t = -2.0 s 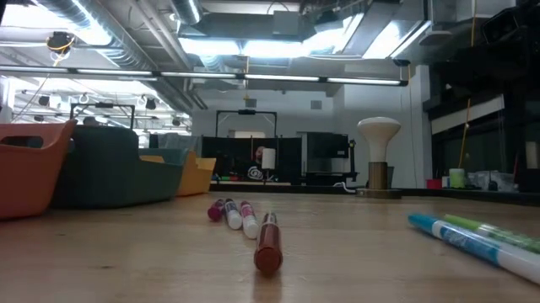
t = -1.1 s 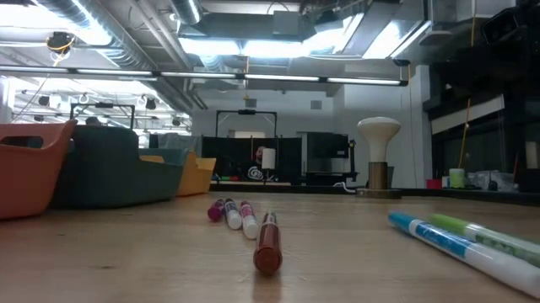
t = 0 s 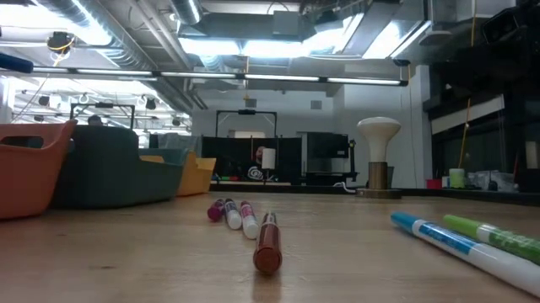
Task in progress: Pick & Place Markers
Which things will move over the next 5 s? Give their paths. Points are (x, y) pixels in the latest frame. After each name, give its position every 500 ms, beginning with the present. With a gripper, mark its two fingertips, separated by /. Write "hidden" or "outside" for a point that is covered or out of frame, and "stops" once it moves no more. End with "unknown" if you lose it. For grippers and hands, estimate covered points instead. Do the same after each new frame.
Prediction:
magenta marker: (217, 210) (217, 210) (217, 210) (217, 210) (217, 210) (217, 210) (217, 210) (217, 208) (232, 177) (234, 119) (190, 77)
purple marker: (232, 213) (232, 213) (232, 213) (232, 213) (232, 213) (232, 213) (232, 213) (241, 214) (267, 215) (301, 216) (313, 216)
pink marker: (249, 219) (249, 219) (249, 219) (249, 219) (249, 219) (249, 219) (249, 219) (254, 219) (281, 221) (317, 222) (330, 223)
brown marker: (268, 243) (268, 243) (268, 243) (268, 243) (268, 243) (268, 243) (268, 243) (266, 243) (298, 246) (350, 249) (374, 249)
robot's left gripper: outside outside (53, 47)/(44, 32) (176, 60)/(169, 53) (191, 113)/(180, 115) (205, 155)/(192, 158) (225, 183)/(211, 186) (215, 210)/(205, 211) (228, 191)/(224, 191) (253, 93)/(250, 93) (233, 13)/(230, 12)

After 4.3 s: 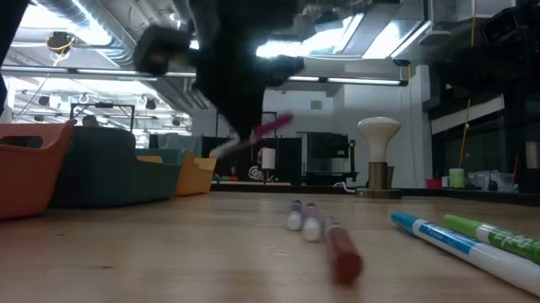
magenta marker: (251, 136) (208, 94) (164, 51) (121, 8) hidden hidden hidden hidden hidden hidden hidden
purple marker: (295, 215) (308, 216) (321, 216) (334, 216) (307, 215) (279, 215) (250, 214) (212, 213) (171, 213) (124, 212) (104, 212)
pink marker: (311, 222) (325, 222) (338, 223) (352, 223) stops
brown marker: (341, 249) (365, 249) (389, 249) (413, 249) stops
robot's left gripper: (251, 134)/(247, 134) (243, 37)/(240, 35) outside outside outside outside outside outside outside outside (210, 33)/(216, 8)

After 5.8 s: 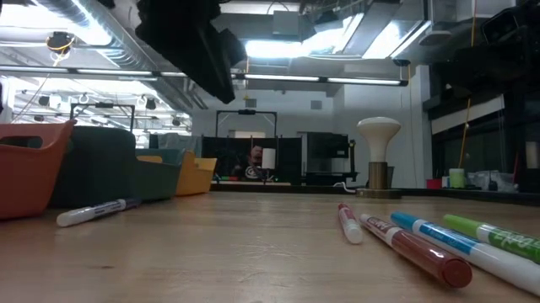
pink marker: (349, 223) (349, 223) (349, 223) (349, 223) (349, 223) (331, 220) (313, 217) (306, 202) (310, 140) (277, 67) (215, 4)
brown marker: (416, 250) (416, 250) (416, 250) (416, 250) (416, 250) (381, 245) (319, 230) (302, 225) (304, 227) (301, 226) (300, 226)
robot's left gripper: (228, 96)/(218, 90) (269, 116)/(263, 112) (358, 83)/(367, 70) (354, 99)/(370, 88) (334, 143)/(351, 137) (332, 200)/(350, 198) (318, 218)/(333, 219) (317, 210)/(321, 210) (324, 128)/(328, 128) (313, 48)/(316, 46) (221, 11)/(224, 9)

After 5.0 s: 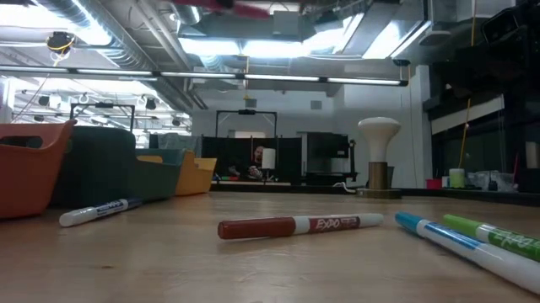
pink marker: (215, 4) hidden hidden hidden (12, 3) hidden hidden hidden hidden hidden hidden
robot's left gripper: (221, 11)/(224, 9) (128, 23)/(130, 21) outside outside outside outside outside outside outside (90, 30)/(102, 25) (196, 42)/(210, 37)

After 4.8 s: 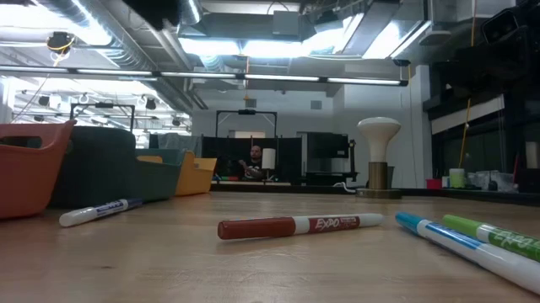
purple marker: (101, 212) (101, 212) (101, 212) (101, 212) (101, 212) (101, 212) (101, 212) (101, 212) (101, 212) (104, 211) (116, 211)
robot's left gripper: (163, 31)/(175, 28) (228, 55)/(242, 49) (184, 101)/(201, 99) (152, 126)/(170, 126) (128, 150)/(143, 151) (110, 175)/(127, 180) (92, 185)/(110, 191) (96, 195)/(114, 201) (95, 196)/(112, 203) (81, 212)/(99, 219) (102, 214)/(106, 215)

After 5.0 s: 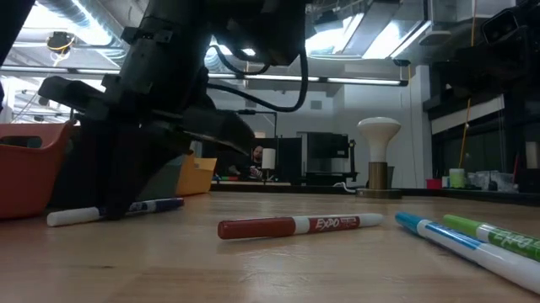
purple marker: (116, 211) (180, 211) (298, 130) (337, 72) hidden hidden hidden hidden hidden hidden hidden
robot's left gripper: (102, 214)/(106, 215) (170, 207)/(173, 208) (289, 131)/(293, 130) (328, 75)/(331, 73) (348, 27)/(352, 24) outside outside outside outside outside outside

